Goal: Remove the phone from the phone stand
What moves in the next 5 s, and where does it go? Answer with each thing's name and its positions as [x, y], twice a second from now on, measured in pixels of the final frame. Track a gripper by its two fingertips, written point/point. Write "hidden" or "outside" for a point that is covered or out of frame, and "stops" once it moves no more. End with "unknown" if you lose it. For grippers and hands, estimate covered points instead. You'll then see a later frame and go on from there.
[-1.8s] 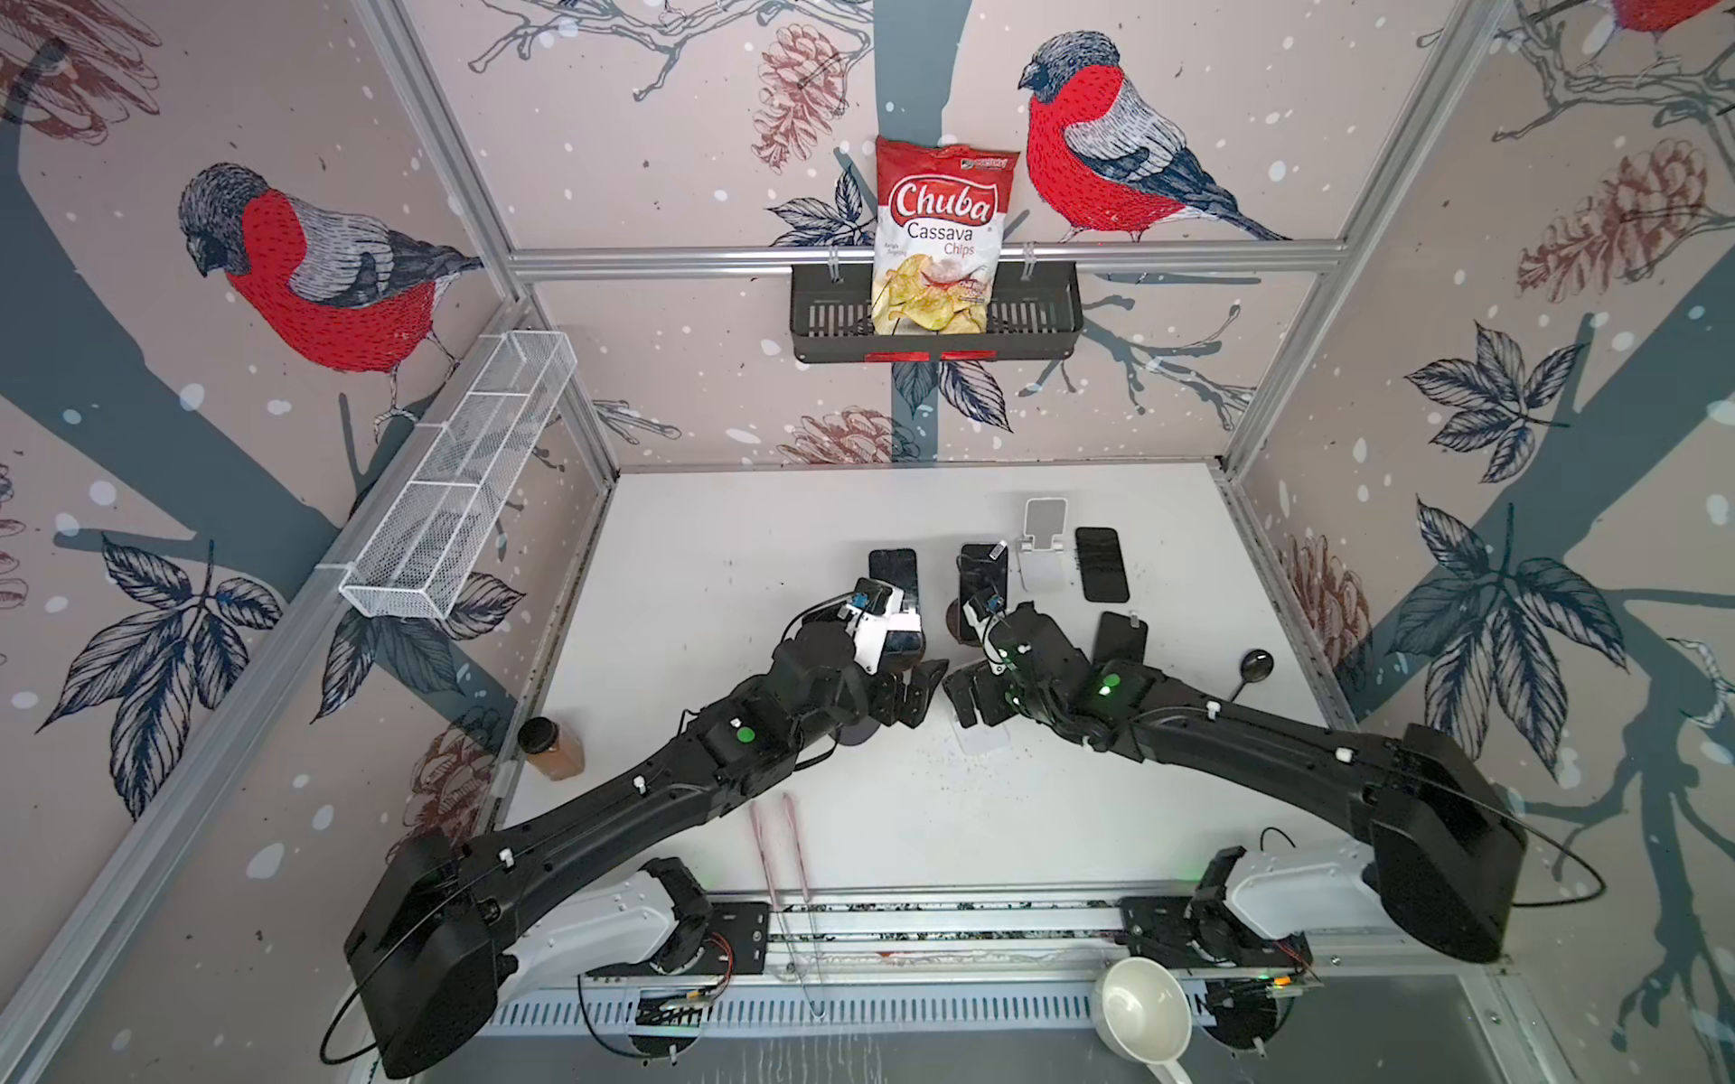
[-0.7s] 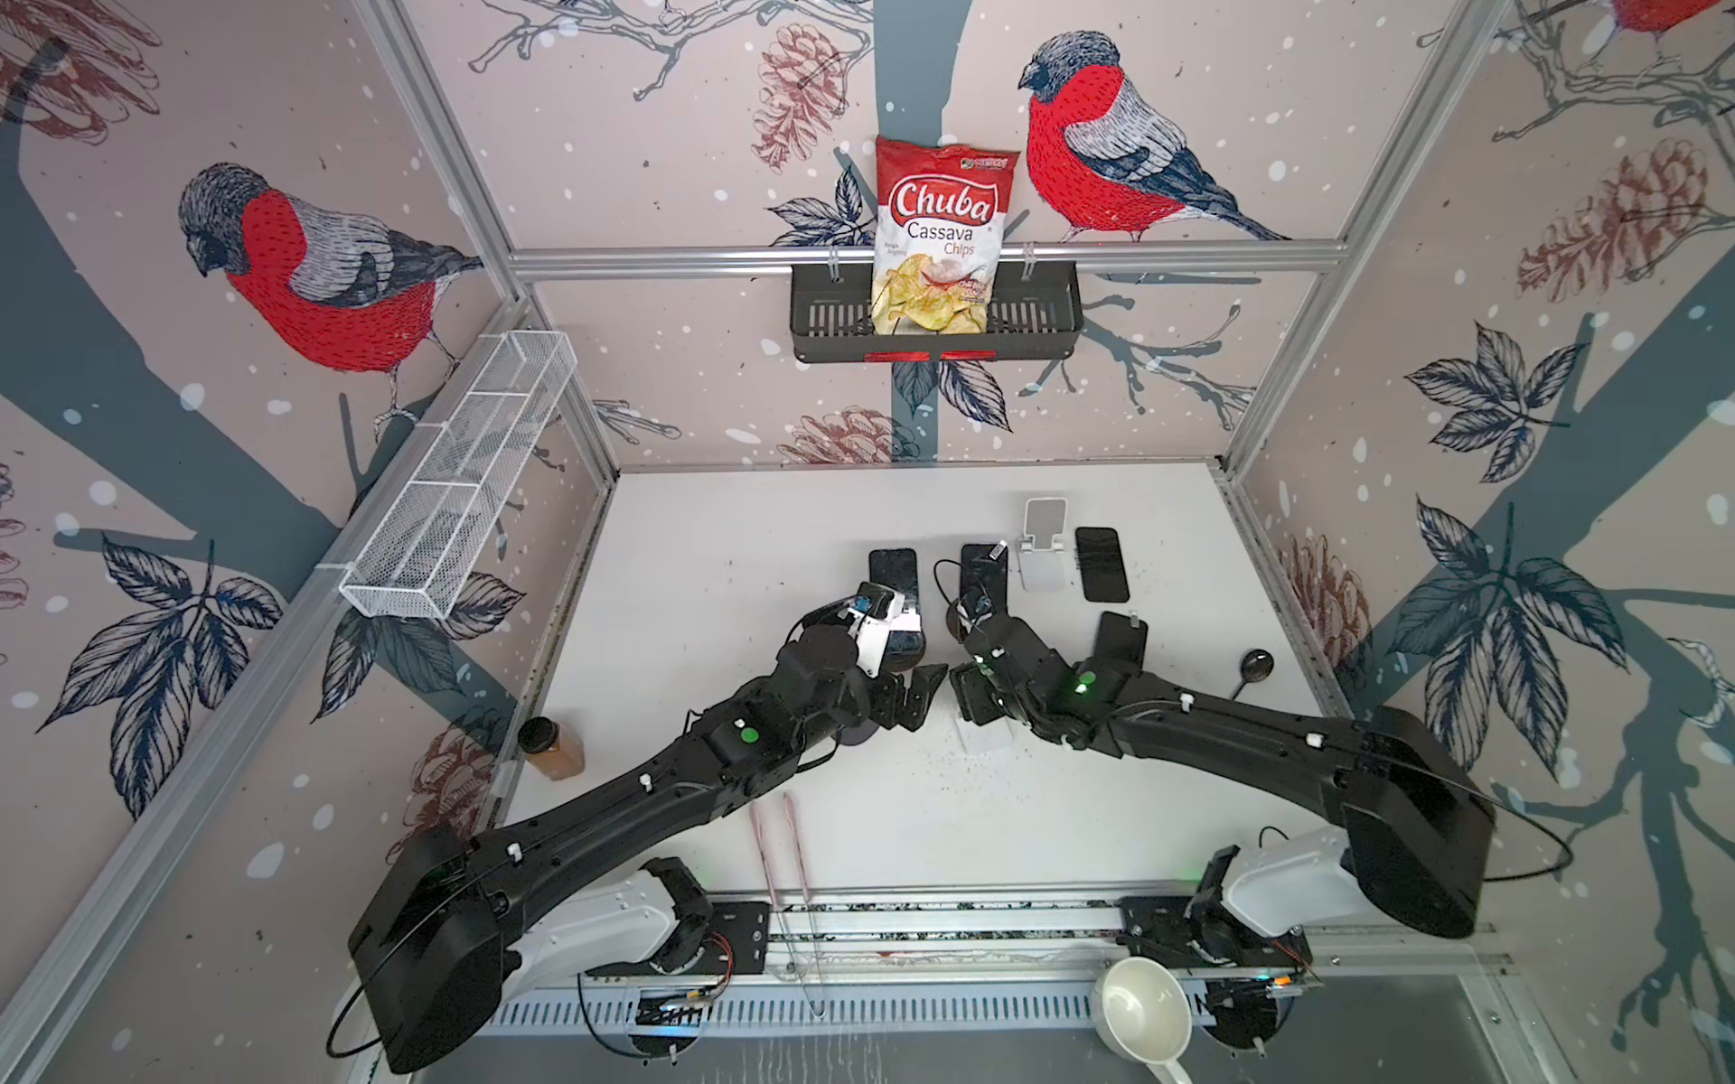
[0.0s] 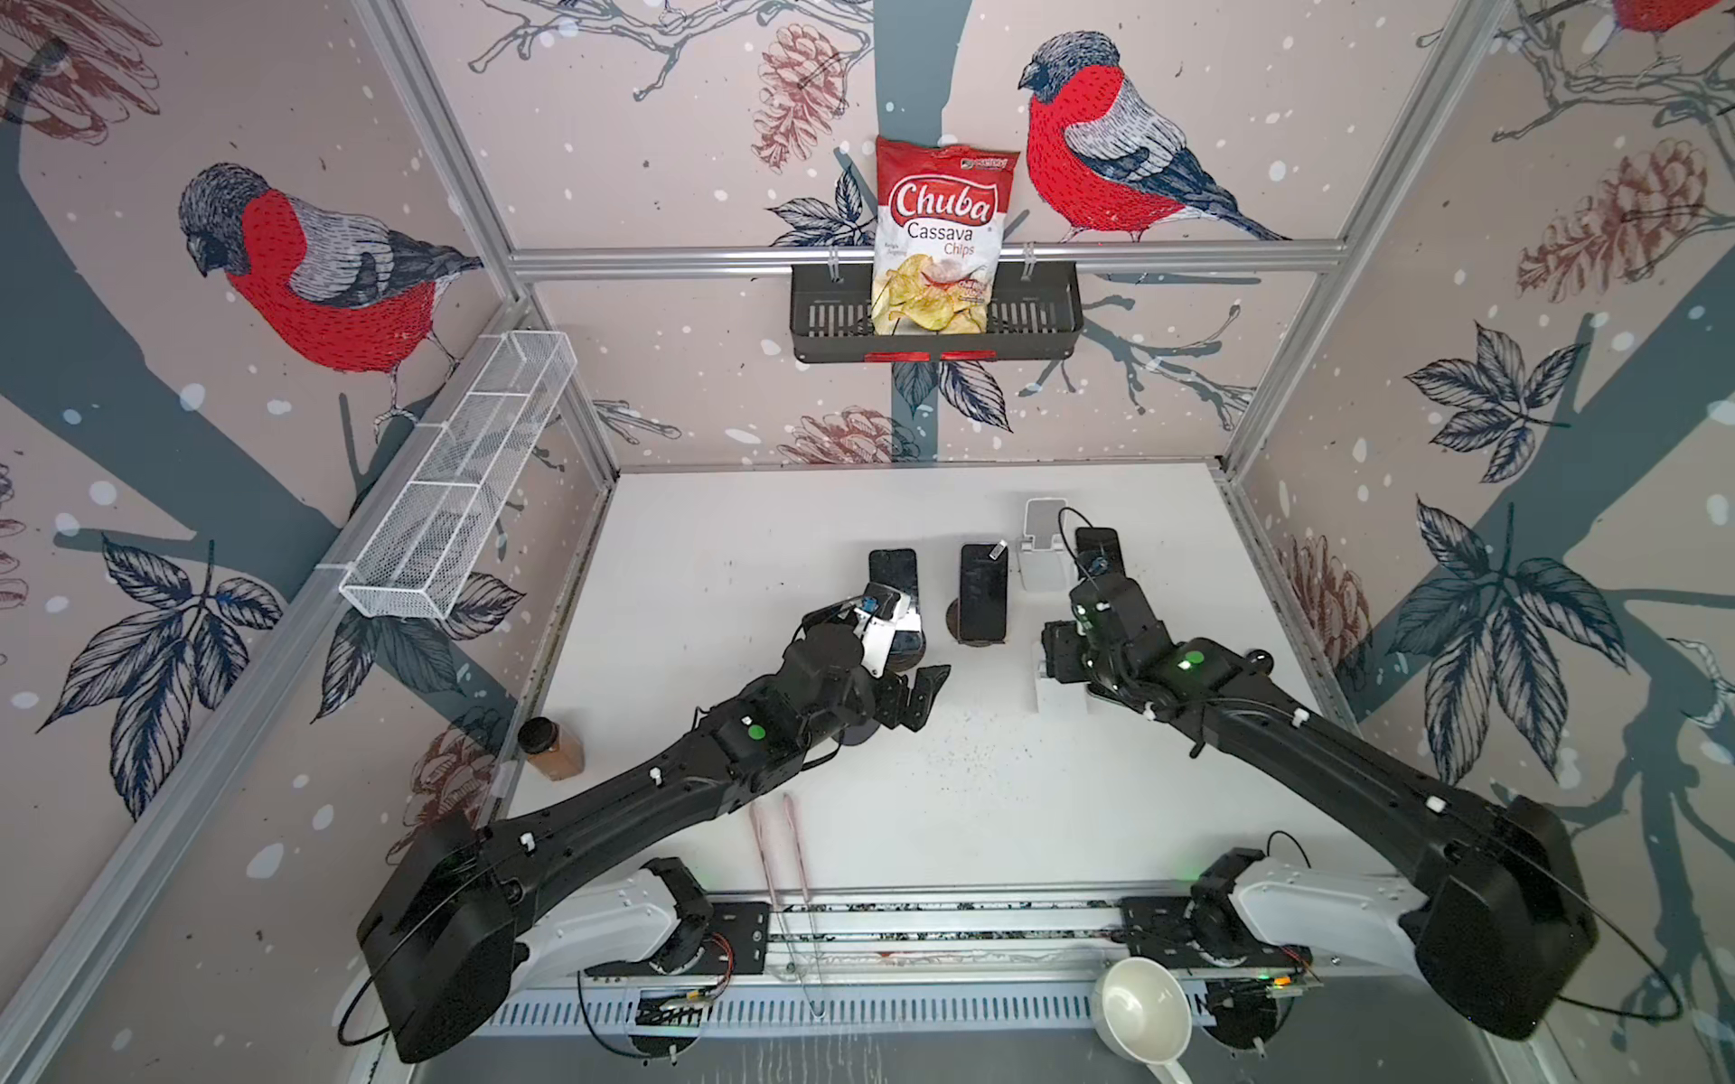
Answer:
white phone stand: [1060, 677] [1071, 647] [1076, 626] [1066, 629] [1063, 626] [1063, 626] [1063, 626] [1063, 626] hidden hidden [1063, 626]
robot's left gripper: [888, 637]/[948, 669] [894, 632]/[952, 668] [895, 632]/[953, 671] [894, 629]/[952, 669] [893, 631]/[951, 669] [892, 630]/[950, 668] [892, 626]/[951, 660] [893, 620]/[954, 652] [870, 612]/[936, 637] [825, 615]/[894, 628] [801, 637]/[871, 638]
robot's right gripper: [1045, 636]/[1091, 633] [1080, 592]/[1127, 595] [1059, 585]/[1103, 585] [1045, 597]/[1086, 592] [1038, 585]/[1080, 579] [1034, 588]/[1090, 581] [1043, 567]/[1105, 562] [1023, 566]/[1086, 559] [989, 576]/[1050, 564] [957, 598]/[1015, 582] [934, 610]/[992, 593]

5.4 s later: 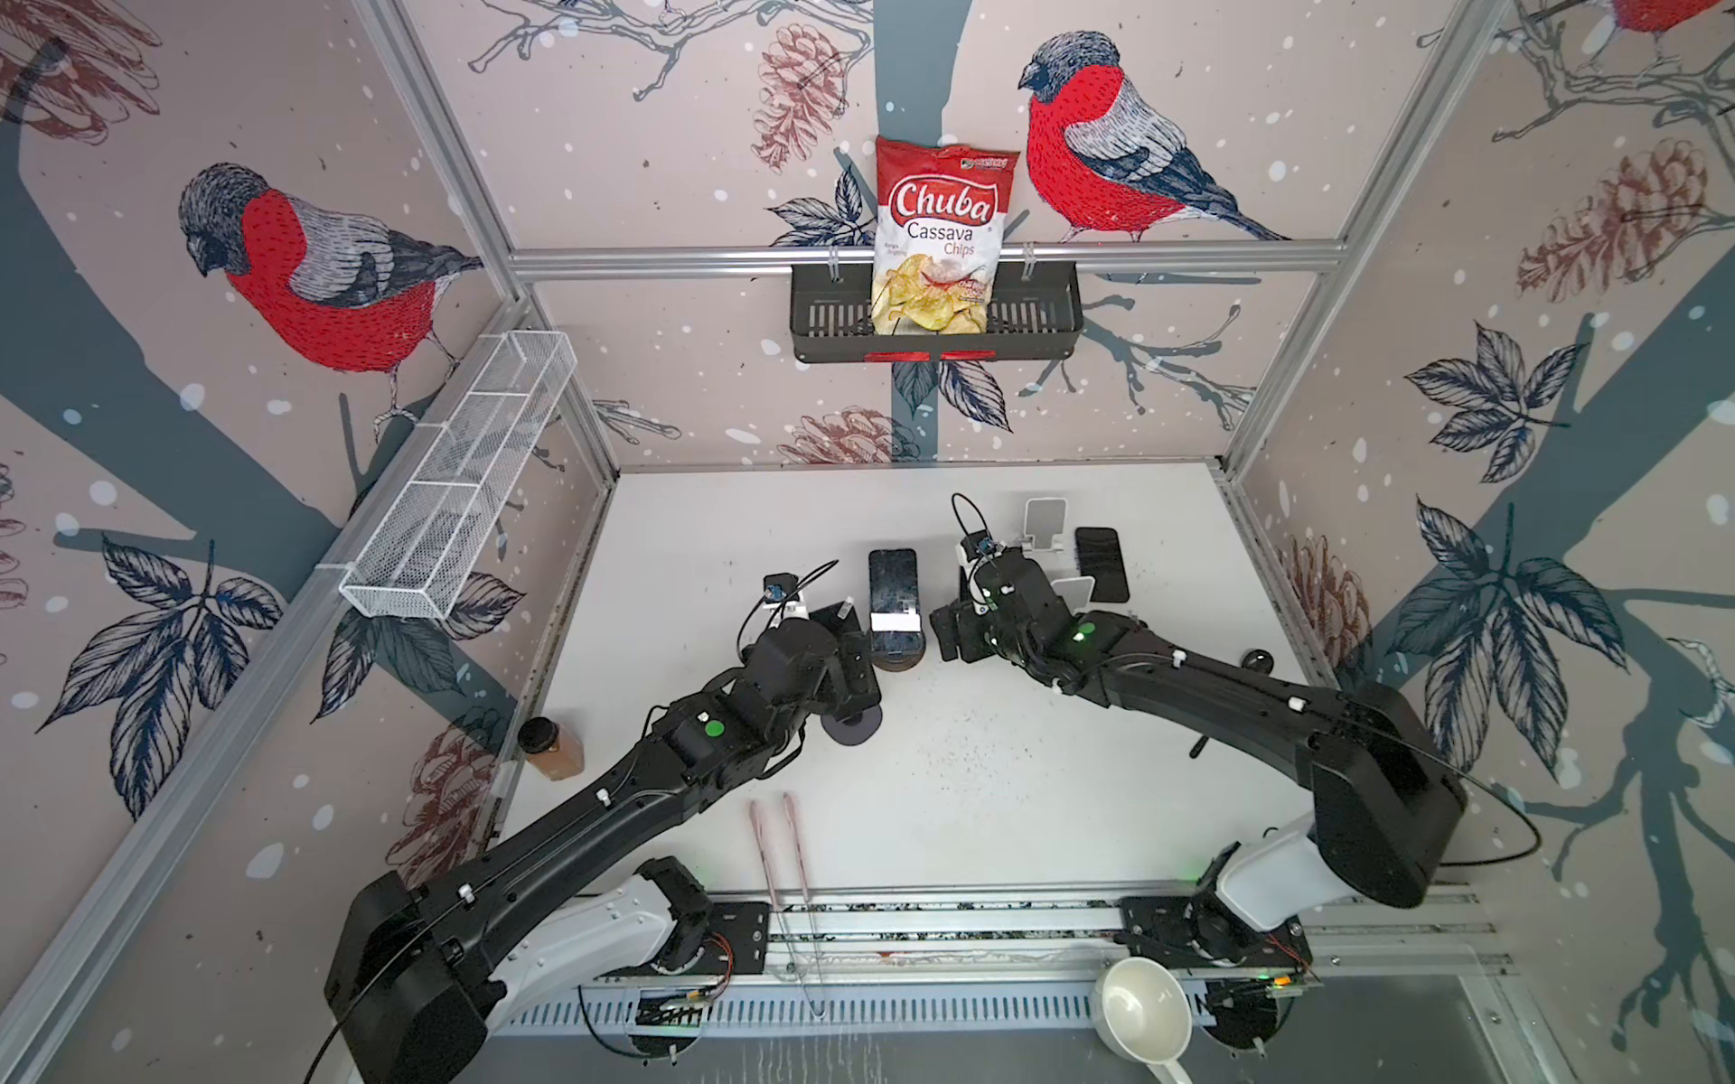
black phone with small sticker: [840, 656] [840, 656] hidden hidden [840, 656] [840, 656] [840, 656] hidden hidden hidden [934, 681]
robot's left gripper: [793, 645]/[862, 638] [798, 647]/[867, 630] [801, 655]/[869, 633] [814, 652]/[880, 629] [811, 664]/[869, 643] [814, 662]/[865, 645] [815, 660]/[866, 644] [818, 654]/[870, 639] [822, 647]/[875, 636] [860, 643]/[915, 639] [912, 662]/[967, 665]
robot's right gripper: [931, 619]/[988, 601] [934, 621]/[991, 602] [976, 621]/[1034, 606] [989, 618]/[1047, 606] [987, 619]/[1044, 606] [983, 620]/[1039, 607] [980, 621]/[1036, 608] [979, 622]/[1034, 609] [978, 620]/[1034, 607] [986, 593]/[1044, 583] [1039, 550]/[1103, 550]

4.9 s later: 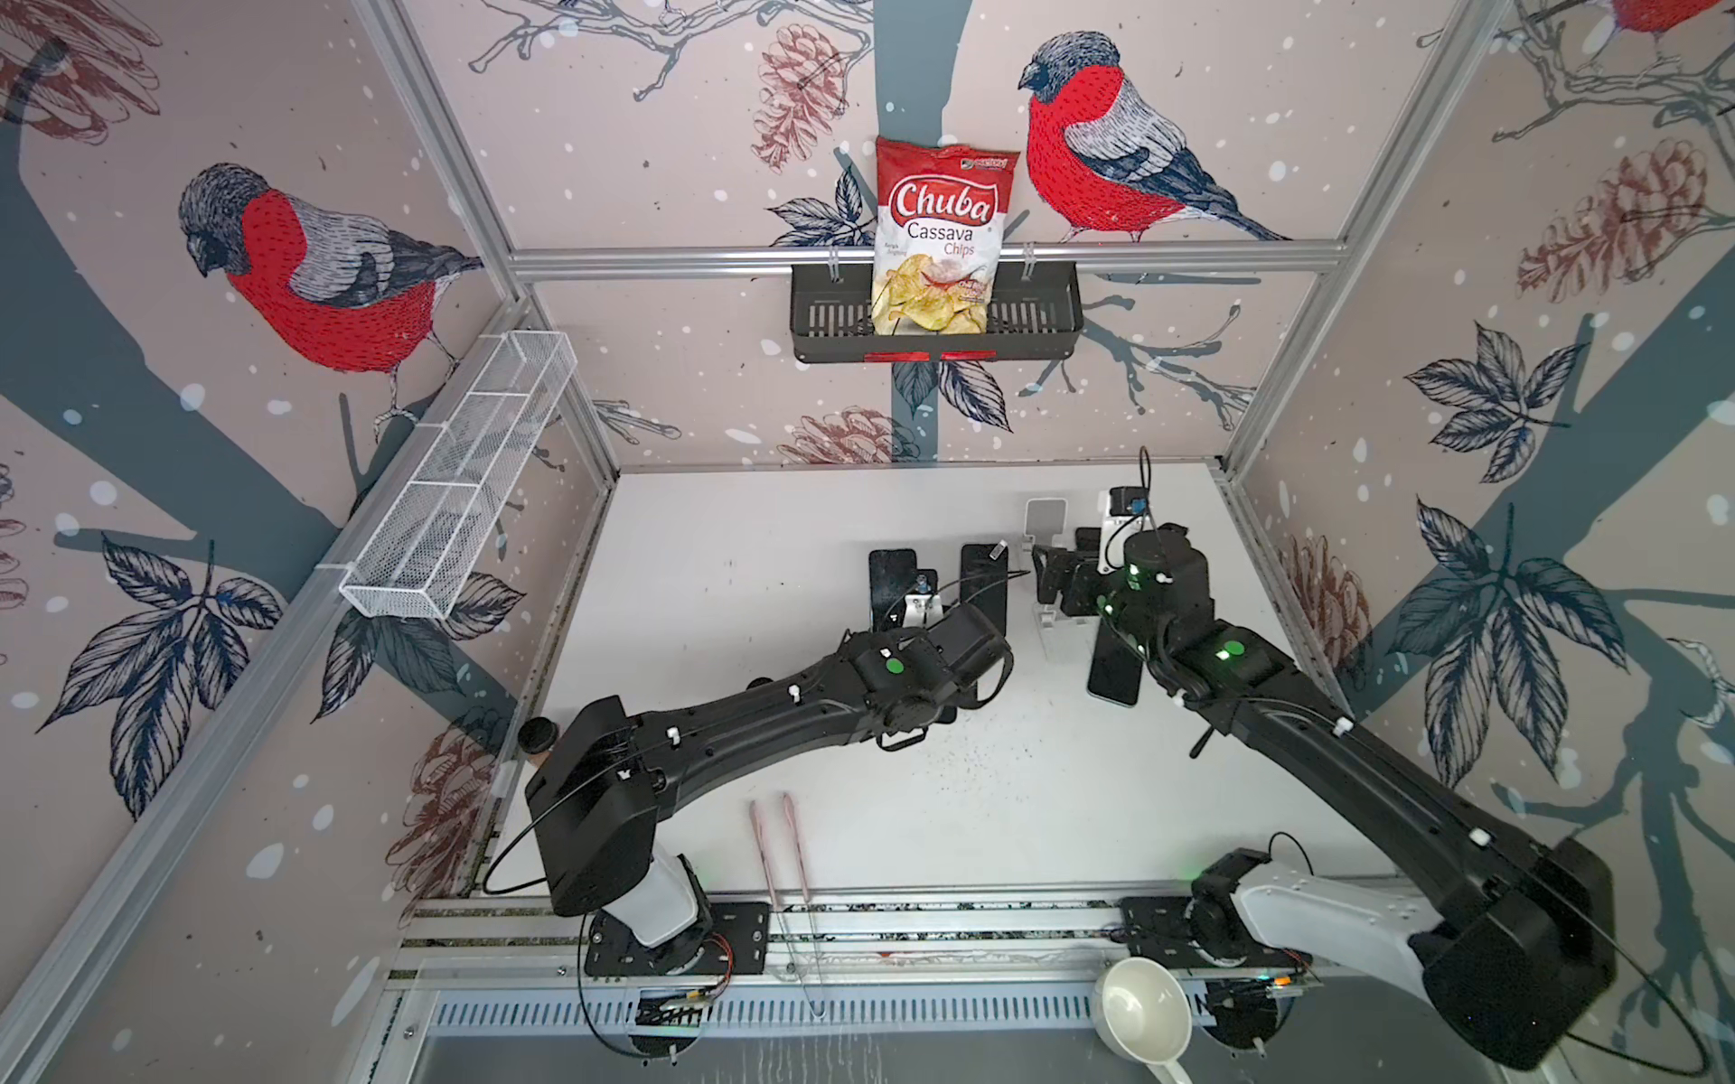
black phone with small sticker: [927, 675] [960, 705] [973, 732] [954, 749] stops
robot's left gripper: [904, 657]/[959, 658] [946, 686]/[1000, 691] [951, 719]/[1004, 725] [929, 739]/[980, 746] [924, 746]/[975, 752] [925, 746]/[976, 752] [925, 746]/[976, 751] [924, 745]/[975, 750] [915, 740]/[974, 746] [918, 718]/[985, 724] [883, 703]/[955, 694]
robot's right gripper: [1034, 550]/[1098, 550] [1043, 542]/[1111, 545] [1057, 537]/[1127, 542] [1048, 541]/[1116, 544] [1055, 542]/[1123, 546] [1057, 543]/[1125, 548] [1057, 543]/[1125, 548] [1056, 544]/[1124, 549] [1056, 543]/[1123, 549] [1059, 542]/[1126, 549] [1069, 538]/[1135, 546]

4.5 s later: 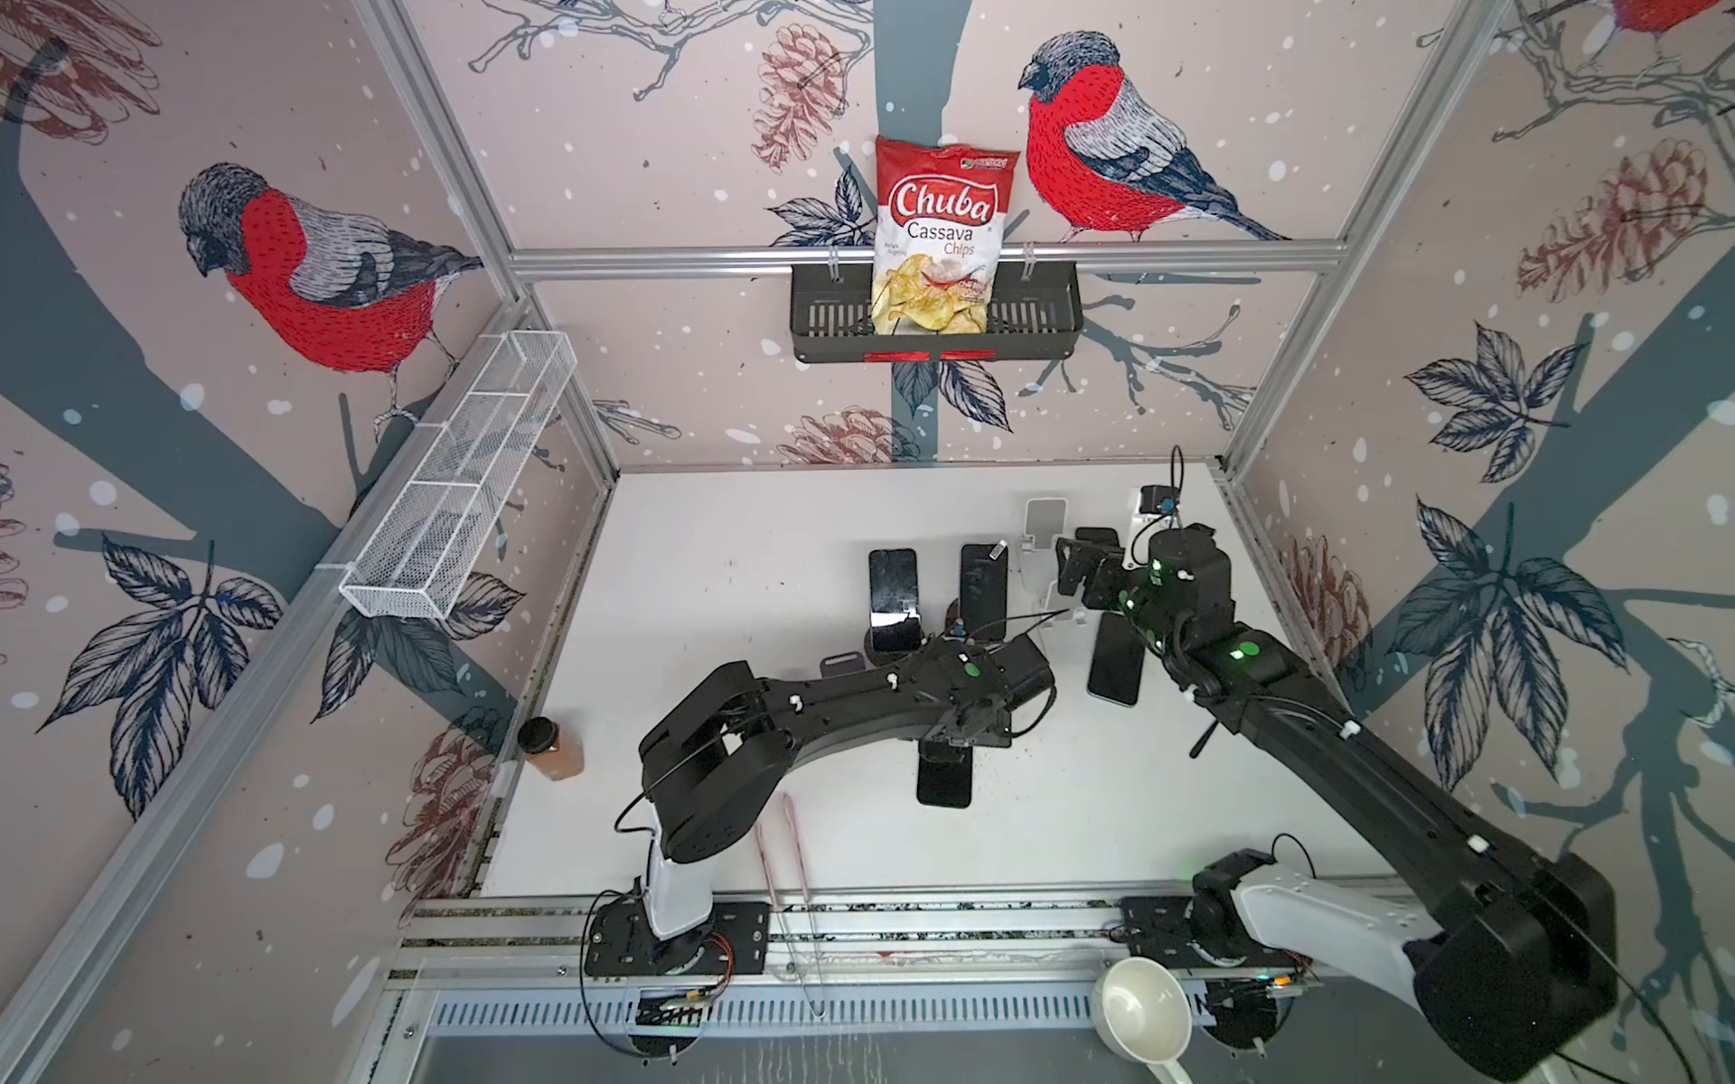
gray phone stand with round base: [849, 699] hidden hidden hidden hidden hidden hidden hidden [811, 626] [800, 593] [800, 596]
robot's left gripper: [917, 717]/[985, 722] [881, 701]/[953, 691] [837, 703]/[906, 681] [819, 690]/[885, 668] [817, 683]/[874, 667] [822, 682]/[865, 671] [820, 679]/[861, 668] [795, 648]/[836, 634] [778, 600]/[818, 585] [774, 574]/[811, 563] [778, 579]/[815, 568]
robot's right gripper: [1060, 542]/[1127, 549] [1068, 538]/[1133, 547] [1054, 543]/[1116, 550] [1050, 548]/[1112, 555] [1045, 548]/[1106, 554] [1042, 549]/[1104, 556] [1037, 548]/[1098, 554] [1030, 547]/[1091, 553] [1021, 545]/[1081, 550] [1010, 540]/[1069, 544] [1003, 541]/[1062, 545]

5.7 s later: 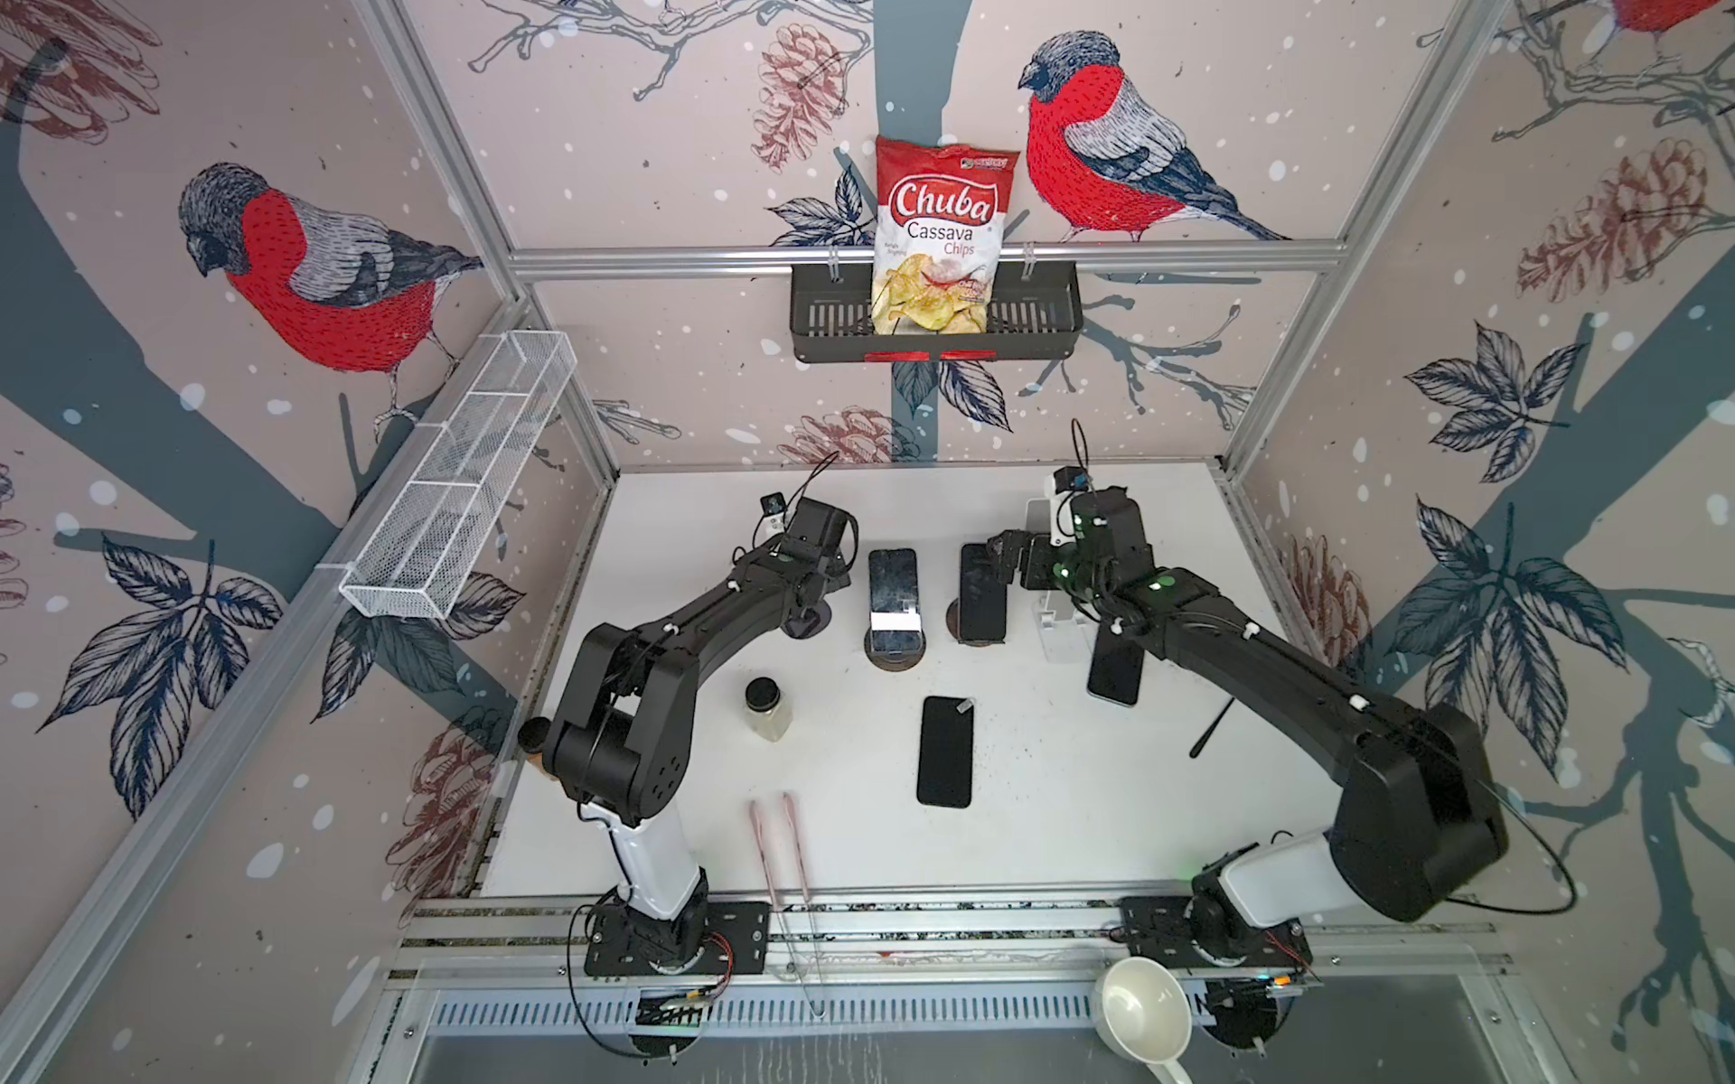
robot's left gripper: [763, 582]/[823, 563] [769, 586]/[831, 566] [814, 615]/[877, 603] [833, 623]/[895, 614] [859, 603]/[921, 599] [867, 582]/[929, 583] [864, 597]/[923, 598] stops
robot's right gripper: [989, 544]/[1048, 546] [968, 554]/[1026, 552] [954, 567]/[1013, 567] stops

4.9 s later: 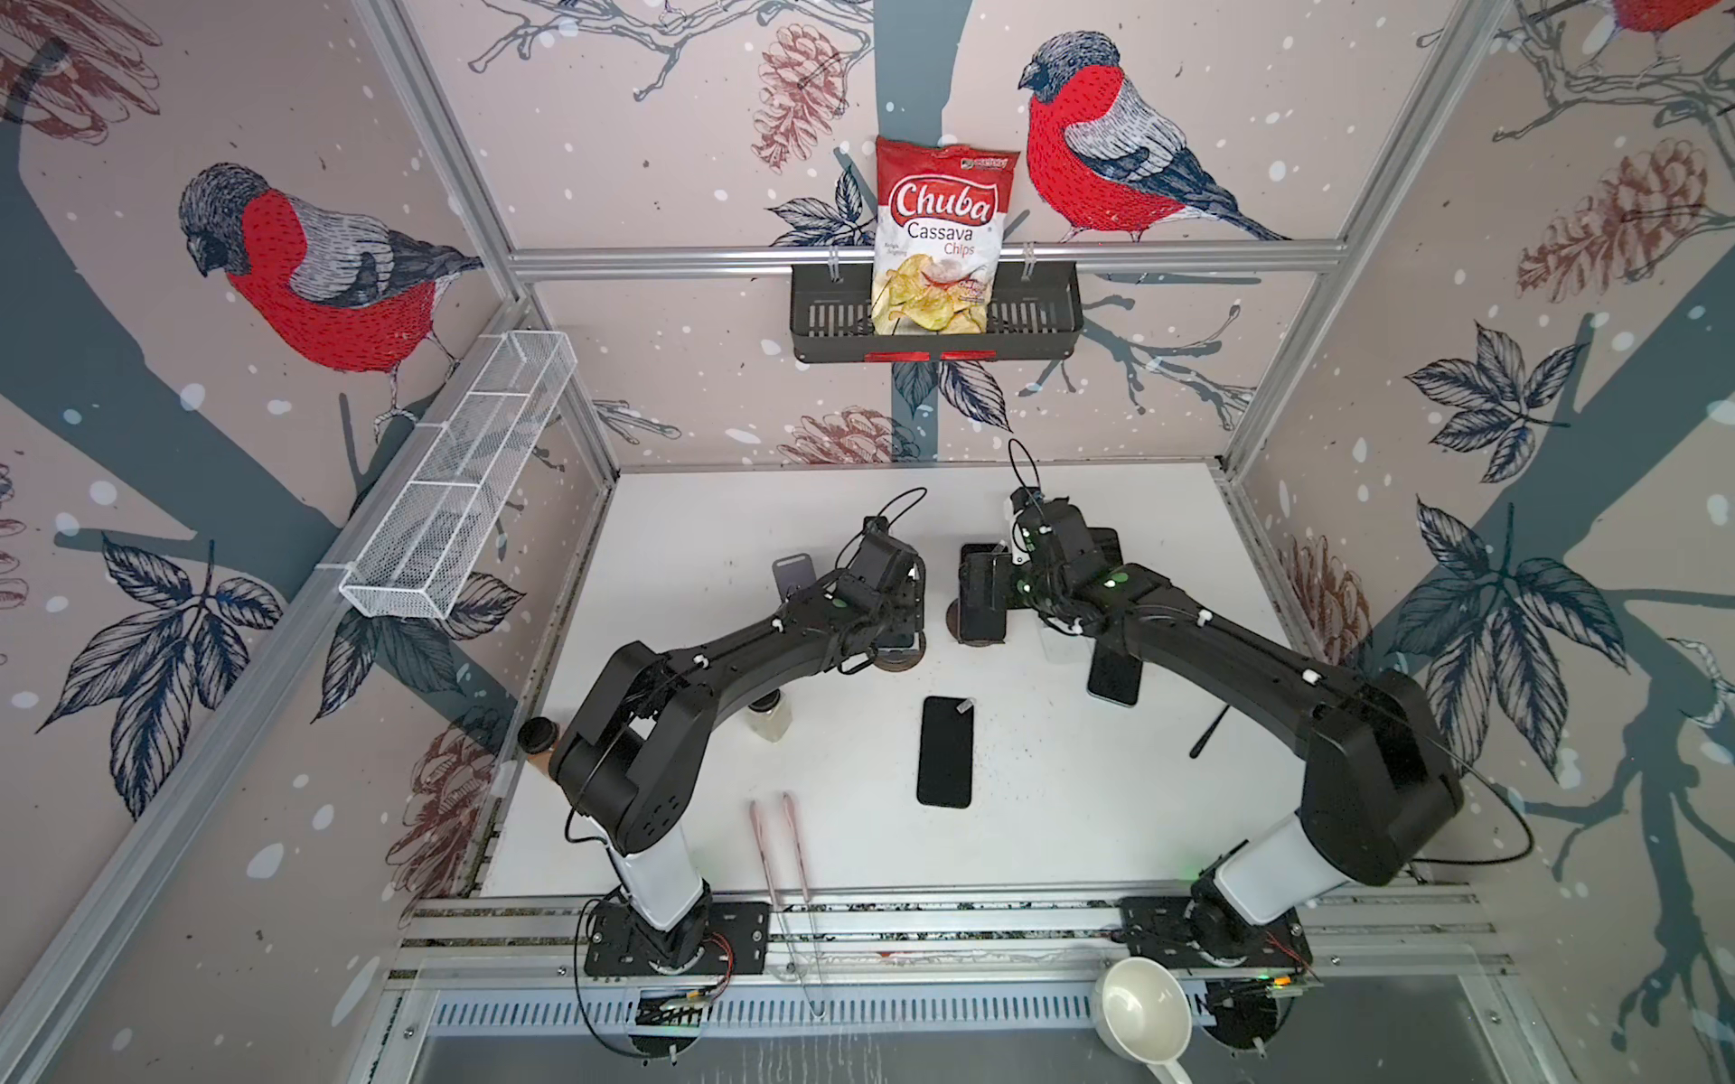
glossy dark blue phone: [892, 599] [887, 594] [881, 610] [880, 651] [884, 693] [877, 723] [878, 733] [882, 740] stops
robot's left gripper: [869, 595]/[916, 596] [867, 586]/[915, 587] [853, 602]/[901, 602] [858, 649]/[908, 649] [860, 691]/[911, 692] [850, 717]/[899, 717] [852, 734]/[901, 734] [857, 740]/[906, 740] stops
robot's right gripper: [960, 573]/[1021, 571] [956, 574]/[1016, 571] [954, 567]/[1015, 565] [951, 567]/[1012, 563] [944, 585]/[1004, 579] [932, 594]/[992, 585] [929, 598]/[989, 590] [928, 599]/[988, 591] [918, 598]/[978, 588] stops

